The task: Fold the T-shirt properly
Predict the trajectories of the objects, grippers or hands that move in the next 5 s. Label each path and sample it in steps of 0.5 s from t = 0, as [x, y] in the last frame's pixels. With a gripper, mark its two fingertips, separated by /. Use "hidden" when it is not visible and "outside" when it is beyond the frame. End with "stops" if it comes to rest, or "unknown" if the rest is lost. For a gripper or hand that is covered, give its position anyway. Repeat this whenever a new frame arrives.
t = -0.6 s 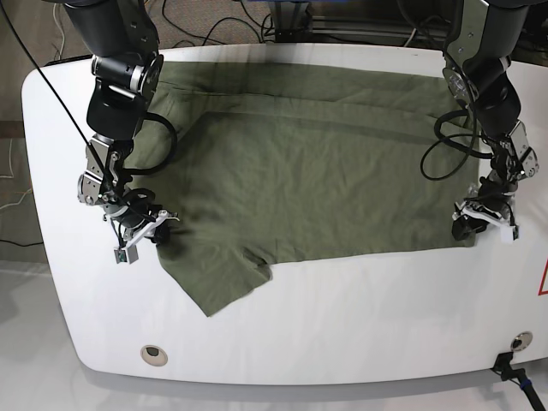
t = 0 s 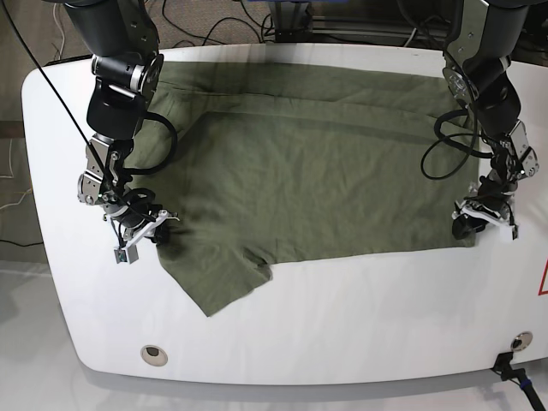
olive green T-shirt: [289, 170] [290, 165] [291, 159] [291, 150] [284, 127] [280, 112] [282, 108] stops
robot's left gripper: [475, 234]/[460, 239] [466, 234]/[466, 234] [488, 241]/[488, 241] [491, 207]/[491, 207] [489, 166]/[488, 166] [491, 144]/[491, 144] [506, 132]/[486, 130] [529, 174]/[488, 167] [483, 175]/[441, 165] [453, 158]/[411, 143] [447, 126]/[407, 113]
robot's right gripper: [165, 241]/[164, 241] [165, 239]/[164, 238] [153, 247]/[151, 247] [138, 219]/[136, 219] [136, 158]/[135, 158] [141, 117]/[140, 117] [154, 103]/[126, 109] [143, 123]/[114, 132] [159, 151]/[130, 162] [196, 117]/[176, 125] [194, 104]/[175, 112]

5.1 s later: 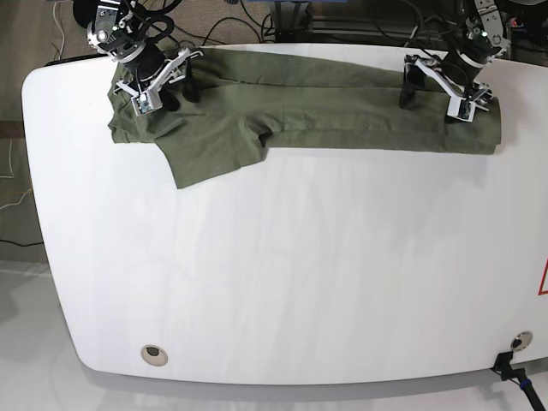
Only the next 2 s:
olive green T-shirt: [282, 108] [282, 129] [281, 135] [279, 139] [277, 141]
robot's left gripper: [446, 124]/[406, 112] [446, 137]/[407, 126] [447, 154]/[408, 143] [458, 184]/[415, 168] [457, 173]/[414, 157]
robot's right gripper: [195, 104]/[176, 110] [193, 124]/[175, 129] [187, 138]/[170, 143] [179, 157]/[159, 166] [175, 162]/[154, 170]

